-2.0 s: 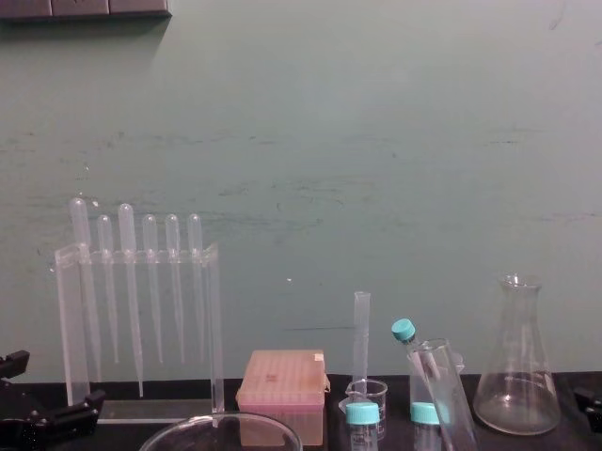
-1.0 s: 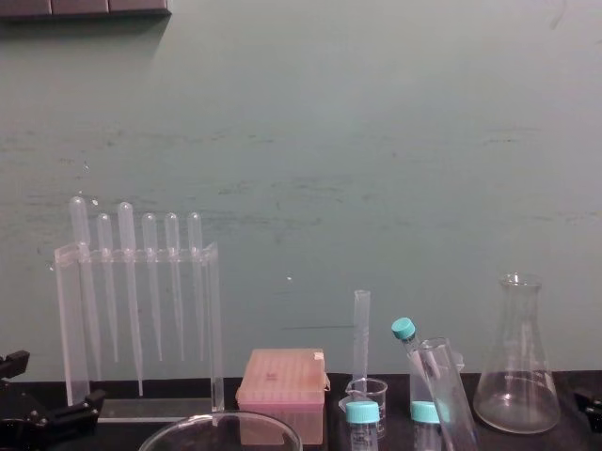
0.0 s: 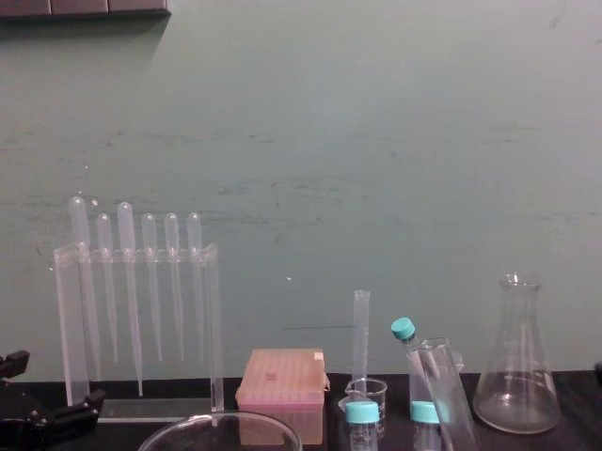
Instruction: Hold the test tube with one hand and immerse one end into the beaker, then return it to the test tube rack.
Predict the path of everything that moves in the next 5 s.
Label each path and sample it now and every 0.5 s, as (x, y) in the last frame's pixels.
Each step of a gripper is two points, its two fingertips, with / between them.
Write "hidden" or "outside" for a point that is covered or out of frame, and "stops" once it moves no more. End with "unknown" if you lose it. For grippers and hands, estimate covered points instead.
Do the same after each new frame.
right black gripper: (598, 372)/(600, 332) (538, 221)/(589, 181) (459, 135)/(525, 99) (411, 156)/(473, 124) (393, 227)/(454, 190) (379, 299)/(441, 254) (376, 368)/(436, 316) (369, 412)/(427, 355) (362, 422)/(420, 365) (367, 415)/(415, 368) (378, 402)/(405, 376)

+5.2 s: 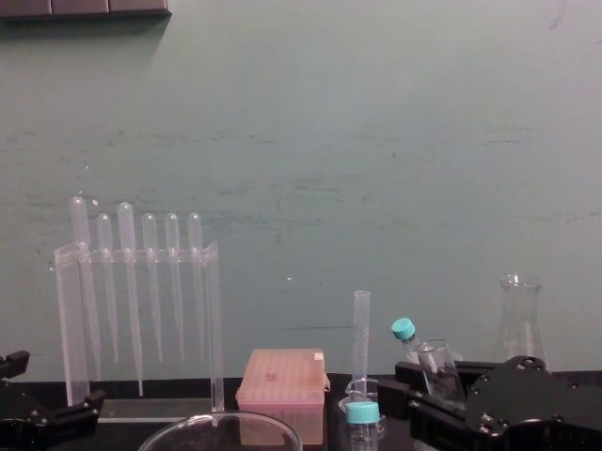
clear glass test tube: (461, 447) (463, 448) (468, 429) (463, 394) (456, 356) (449, 326) (449, 324) (449, 325) (449, 325) (449, 325) (387, 290)
right black gripper: (383, 397)/(401, 379) (386, 396)/(400, 380) (395, 362)/(410, 347) (393, 314)/(408, 301) (388, 264)/(404, 254) (384, 223)/(400, 216) (383, 222)/(399, 214) (384, 223)/(400, 215) (384, 223)/(400, 215) (384, 223)/(400, 215) (323, 184)/(339, 178)

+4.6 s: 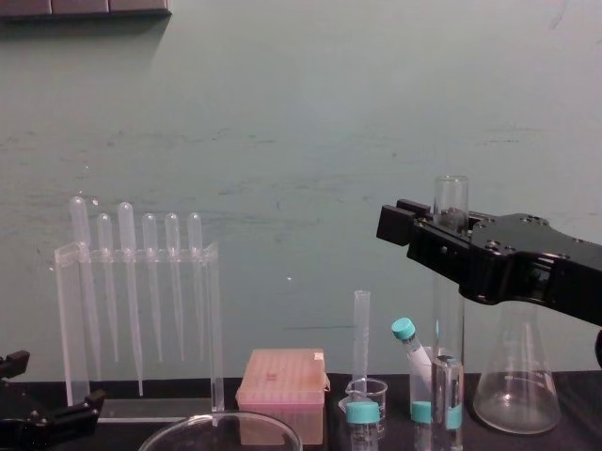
clear glass test tube: (449, 325) (371, 281) (294, 237) (231, 266) (225, 326) (232, 361) (227, 386) (222, 411) (221, 416) stops
right black gripper: (384, 223)/(400, 215) (308, 175)/(324, 168) (232, 126)/(248, 121) (165, 155)/(181, 151) (157, 224)/(173, 218) (165, 268)/(180, 260) (160, 300)/(175, 291) (155, 333)/(170, 323) (154, 339)/(169, 329) stops

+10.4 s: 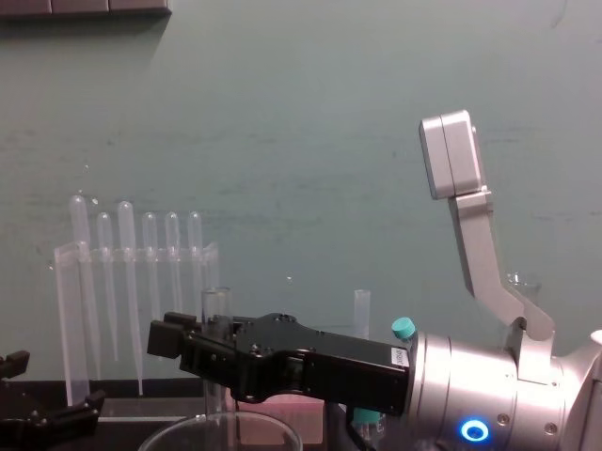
clear glass test tube: (221, 416) (221, 416) (213, 402) (234, 351) (319, 281) (404, 210) (455, 274) (464, 327) (491, 344) (525, 351) (513, 374)
right black gripper: (153, 338)/(168, 328) (153, 338)/(168, 328) (143, 318)/(158, 308) (161, 257)/(177, 248) (245, 181)/(263, 171) (329, 105)/(349, 95) (388, 164)/(409, 157) (400, 214)/(421, 210) (423, 230)/(445, 225) (453, 239)/(474, 233) (444, 266)/(463, 259)

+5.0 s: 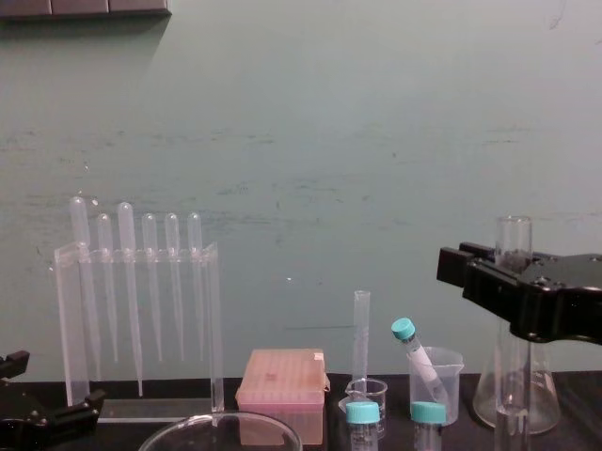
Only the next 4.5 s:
clear glass test tube: (513, 374) (499, 399) (487, 420) (481, 429) (474, 439) (471, 444) stops
right black gripper: (444, 266)/(463, 259) (431, 300)/(450, 294) (420, 333)/(437, 326) (410, 342)/(431, 334) (399, 352)/(424, 343) (385, 359)/(425, 346) (373, 363)/(439, 343) (389, 277)/(464, 250) outside outside

